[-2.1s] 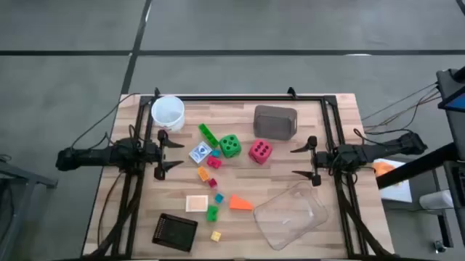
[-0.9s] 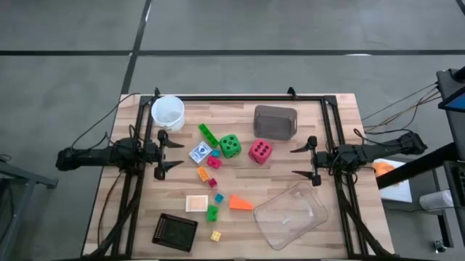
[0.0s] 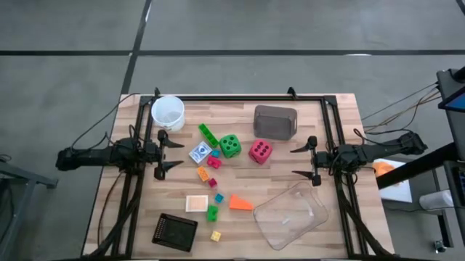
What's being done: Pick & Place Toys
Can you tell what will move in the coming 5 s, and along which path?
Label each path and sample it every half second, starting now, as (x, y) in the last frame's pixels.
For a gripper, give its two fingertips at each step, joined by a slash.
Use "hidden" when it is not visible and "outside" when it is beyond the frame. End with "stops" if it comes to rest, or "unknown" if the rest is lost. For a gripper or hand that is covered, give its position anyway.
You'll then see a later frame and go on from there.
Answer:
robot's right gripper: (292, 171)/(290, 153) (294, 165)/(293, 147) (291, 155)/(293, 140) (287, 151)/(292, 137) (284, 145)/(292, 134) (280, 152)/(287, 140) (269, 163)/(274, 148) (260, 166)/(264, 151) (257, 161)/(262, 147) (259, 158)/(260, 155) (261, 164)/(261, 163)

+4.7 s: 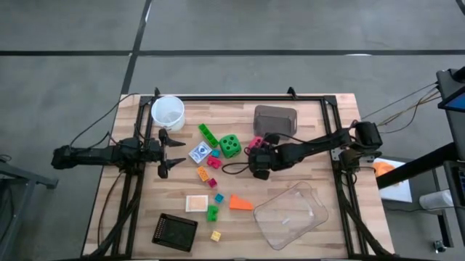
pink die: (259, 149) (259, 164) (266, 149) (273, 134) (280, 123) (283, 124) (285, 126) stops
robot's left gripper: (186, 144)/(186, 158) (186, 144)/(186, 158) (186, 144)/(186, 159) (186, 144)/(186, 158) (186, 144)/(186, 158) (186, 144)/(186, 158) (186, 144)/(186, 158) (186, 144)/(186, 158) (187, 143)/(188, 157) (203, 144)/(205, 158) (220, 142)/(222, 156)
robot's right gripper: (260, 160)/(260, 157) (262, 164)/(262, 164) (261, 164)/(261, 164) (272, 139)/(272, 139) (288, 125)/(288, 125) (288, 128)/(288, 128) (286, 130)/(288, 127) (278, 136)/(284, 125) (259, 154)/(260, 140) (259, 164)/(259, 150) (265, 169)/(266, 154)

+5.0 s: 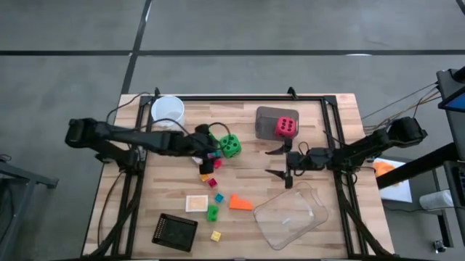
green die: (230, 146) (230, 146) (231, 145) (231, 145) (233, 142) (236, 138) (240, 133) (242, 131) (242, 130) (242, 131) (241, 136)
robot's left gripper: (220, 142)/(222, 156) (229, 142)/(231, 156) (228, 144)/(230, 155) (228, 148)/(229, 150) (228, 145)/(228, 145) (230, 142)/(230, 142) (230, 141)/(230, 144) (235, 128)/(235, 145) (242, 122)/(239, 138) (240, 129)/(239, 135) (238, 129)/(237, 136)

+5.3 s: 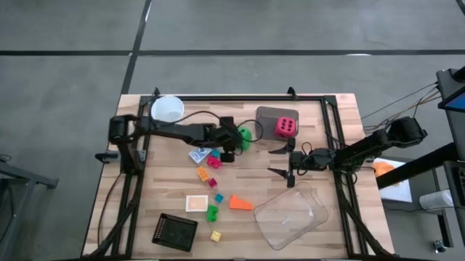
green die: (240, 139) (245, 128) (261, 121) (263, 122) (265, 123) stops
robot's left gripper: (237, 134)/(237, 140) (239, 126)/(240, 132) (255, 118)/(256, 124) (260, 117)/(262, 122) (258, 110)/(263, 124) (262, 107)/(266, 123) (237, 120)/(239, 136) (208, 131)/(209, 147) (204, 137)/(204, 153) (201, 146)/(198, 163) (198, 146)/(194, 163)
robot's right gripper: (268, 168)/(268, 153) (269, 170)/(268, 155) (272, 171)/(271, 155) (273, 172)/(271, 156) (273, 172)/(271, 156) (273, 172)/(271, 157) (273, 173)/(271, 158) (256, 177)/(255, 161) (241, 194)/(238, 179) (239, 211)/(236, 197) (241, 213)/(239, 199)

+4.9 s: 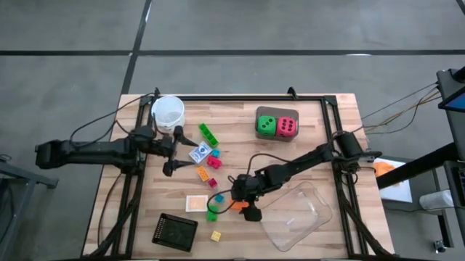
orange wedge block: (240, 203) (239, 202) (237, 197) (231, 201) (217, 212) (240, 220) (275, 212) (281, 212) (284, 211) stops
robot's left gripper: (198, 146)/(194, 164) (197, 148)/(194, 162) (197, 144)/(195, 157) (197, 143)/(196, 156) (197, 143)/(196, 155) (197, 145)/(195, 157) (196, 144)/(196, 156) (197, 140)/(198, 151) (200, 140)/(201, 151) (209, 140)/(211, 151) (206, 129)/(207, 140)
robot's right gripper: (240, 213)/(238, 199) (241, 206)/(241, 193) (242, 198)/(242, 192) (238, 198)/(237, 193) (224, 215)/(221, 208) (245, 221)/(242, 215) (282, 216)/(281, 209) (289, 216)/(289, 210) (288, 224)/(289, 206) (274, 222)/(274, 206) (272, 223)/(271, 207)

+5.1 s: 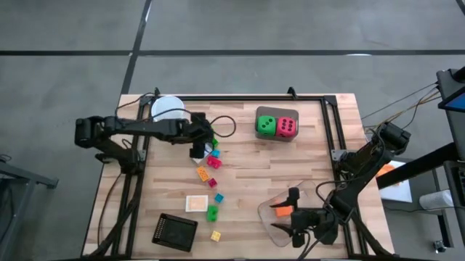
long green brick: (209, 135) (209, 135) (209, 135) (209, 135) (209, 135) (208, 125) (221, 128) (230, 132) (240, 135) (245, 137) (248, 138)
robot's left gripper: (207, 128)/(207, 140) (208, 129)/(206, 139) (209, 127)/(206, 138) (207, 129)/(205, 140) (205, 131)/(204, 138) (204, 121)/(204, 128) (220, 125)/(222, 133) (229, 130)/(232, 137) (241, 133)/(245, 140) (246, 136)/(249, 143) (247, 138)/(251, 146)
robot's right gripper: (271, 223)/(271, 207) (272, 223)/(271, 207) (275, 221)/(273, 205) (275, 221)/(273, 205) (275, 221)/(273, 205) (272, 217)/(271, 201) (258, 192)/(259, 177) (249, 159)/(252, 146) (244, 147)/(249, 135) (243, 139)/(248, 128) (238, 136)/(241, 130)

